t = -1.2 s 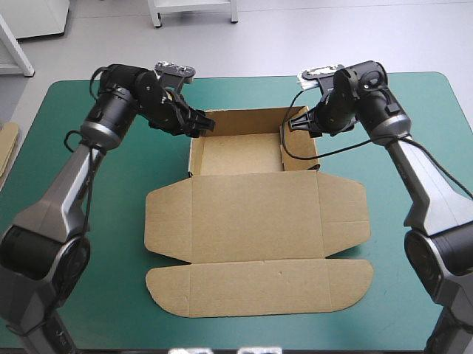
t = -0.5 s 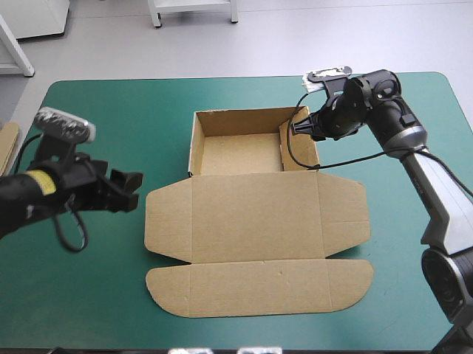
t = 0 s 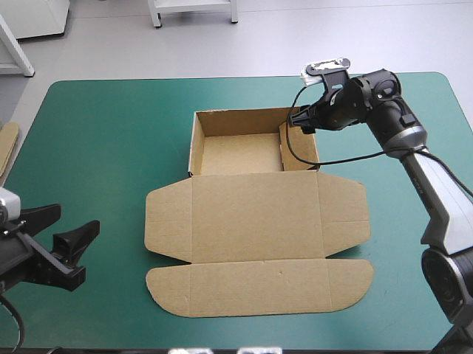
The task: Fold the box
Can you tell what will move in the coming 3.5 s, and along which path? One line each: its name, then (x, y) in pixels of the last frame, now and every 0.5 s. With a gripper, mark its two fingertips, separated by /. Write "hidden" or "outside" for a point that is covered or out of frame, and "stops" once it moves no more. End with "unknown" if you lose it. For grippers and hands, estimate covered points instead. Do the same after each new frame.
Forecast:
brown cardboard box: (257, 217) (257, 217) (316, 206) (409, 203) (412, 204) stops
left gripper: (60, 209)/(99, 224) (42, 217)/(83, 232) (41, 218)/(83, 232) (41, 217)/(82, 232) (25, 214)/(69, 227) (10, 210)/(55, 222) (3, 209)/(29, 220) (0, 209)/(7, 218)
right gripper: (293, 120)/(302, 108) (295, 141)/(308, 135) (343, 131)/(354, 124) (458, 133)/(472, 128) (451, 126)/(462, 117) (444, 119)/(452, 105) (377, 133)/(394, 119) (319, 146)/(344, 133)

